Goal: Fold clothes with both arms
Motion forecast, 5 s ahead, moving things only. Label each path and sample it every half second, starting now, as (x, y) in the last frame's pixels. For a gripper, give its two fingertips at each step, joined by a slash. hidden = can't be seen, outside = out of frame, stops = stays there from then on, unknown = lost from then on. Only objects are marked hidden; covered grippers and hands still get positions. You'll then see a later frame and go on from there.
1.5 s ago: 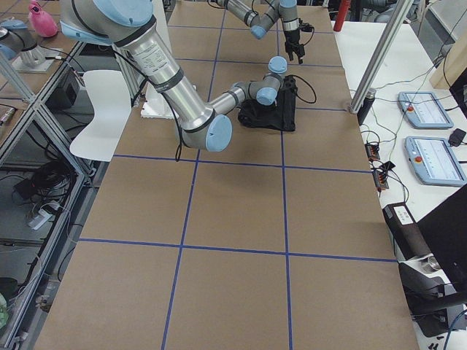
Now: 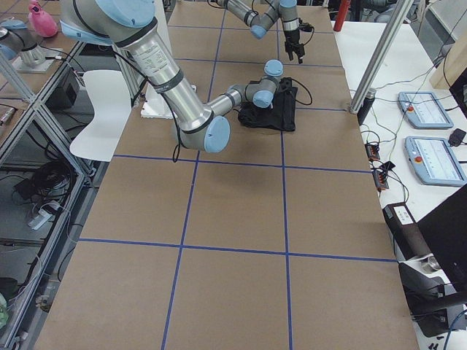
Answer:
robot's left gripper: (292, 61)/(300, 64) (292, 61)/(301, 63) (293, 60)/(301, 63) (293, 60)/(301, 63) (293, 60)/(301, 63) (293, 61)/(301, 64) (293, 59)/(301, 62) (291, 48)/(296, 52) (288, 30)/(289, 35) (285, 11)/(284, 17) (284, 0)/(283, 7)
robot's right gripper: (267, 106)/(267, 106) (273, 102)/(273, 102) (284, 109)/(284, 109) (293, 116)/(293, 116) (301, 118)/(301, 118) (302, 118)/(304, 122) (304, 113)/(310, 126) (313, 121)/(318, 136) (316, 151)/(325, 167) (310, 180)/(319, 201) (301, 200)/(308, 223)

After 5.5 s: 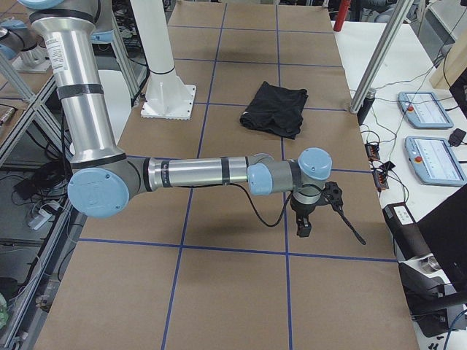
robot's left gripper: outside/(280, 1) outside/(275, 1) outside outside outside outside/(266, 1) outside/(265, 1) outside/(267, 1) stops
robot's right gripper: (295, 209)/(301, 232) (288, 218)/(291, 242) (285, 218)/(287, 242) (282, 213)/(282, 237) (269, 214)/(268, 238) (263, 216)/(263, 241) stops

